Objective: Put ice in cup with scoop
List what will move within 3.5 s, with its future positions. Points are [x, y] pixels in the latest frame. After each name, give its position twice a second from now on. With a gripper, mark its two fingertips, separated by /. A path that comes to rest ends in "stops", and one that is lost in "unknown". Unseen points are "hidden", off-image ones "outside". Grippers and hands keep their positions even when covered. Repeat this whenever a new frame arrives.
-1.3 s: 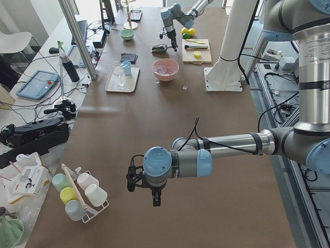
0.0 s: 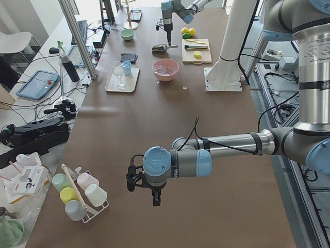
robot's right gripper: [170, 46]/[170, 40] [165, 36]/[165, 30] [166, 20]/[165, 14] [170, 7]/[170, 3] stops

